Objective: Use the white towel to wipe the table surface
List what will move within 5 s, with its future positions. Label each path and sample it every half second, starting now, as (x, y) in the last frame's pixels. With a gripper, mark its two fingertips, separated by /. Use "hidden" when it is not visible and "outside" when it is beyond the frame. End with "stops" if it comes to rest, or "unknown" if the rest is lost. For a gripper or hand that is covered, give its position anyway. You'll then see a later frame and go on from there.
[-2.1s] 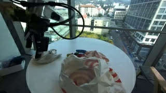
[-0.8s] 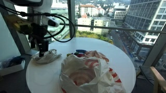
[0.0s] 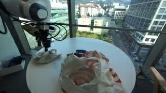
white towel: (46, 57) (46, 57) (46, 57) (50, 58) (55, 58) (59, 59) (59, 61) (58, 62) (59, 61) (69, 58) (78, 55)
blue sponge: (81, 51) (81, 51) (81, 51) (81, 51) (81, 51) (81, 51) (81, 51) (81, 51) (81, 51) (86, 50) (92, 49)
pink cloth: (97, 57) (97, 57) (97, 57) (97, 57) (97, 57) (97, 57) (97, 57) (97, 57) (97, 57) (102, 58) (106, 59)
red plush toy: (80, 56) (80, 56) (80, 56) (80, 56) (80, 56) (80, 56) (81, 56) (81, 56) (81, 56) (85, 55) (88, 55)
green toy: (70, 55) (70, 55) (70, 55) (70, 55) (70, 55) (71, 55) (73, 55) (73, 55) (73, 55) (81, 54) (90, 53)
gripper: (46, 51)/(40, 46) (45, 59)/(38, 55) (47, 57)/(41, 53) (47, 58)/(44, 56) (55, 57)/(54, 57) (63, 59)/(62, 58) (62, 62)/(61, 61) (61, 64)/(59, 61) (62, 62)/(62, 61) (74, 57)/(73, 57) (85, 53)/(85, 53)

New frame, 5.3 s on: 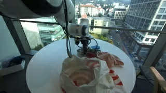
white towel: (84, 52) (80, 53) (76, 54) (70, 55) (63, 57) (59, 55) (56, 54) (63, 51) (74, 49) (82, 49) (84, 50)
gripper: (85, 55)/(85, 54) (80, 55)/(80, 55) (75, 56)/(75, 55) (70, 56)/(69, 56) (63, 58)/(62, 58) (59, 58)/(57, 58) (54, 55)/(53, 55) (59, 51)/(58, 50) (72, 47)/(71, 47) (83, 50)/(82, 49) (85, 52)/(84, 52)

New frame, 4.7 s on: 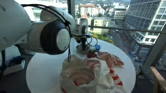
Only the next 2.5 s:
white towel: (83, 49) (85, 50) (84, 50) (81, 52) (79, 51) (79, 50)
gripper: (84, 51)/(83, 50) (85, 52)/(84, 52) (84, 52)/(83, 52) (82, 57)/(79, 55) (81, 52)/(77, 49) (81, 44)/(77, 41)

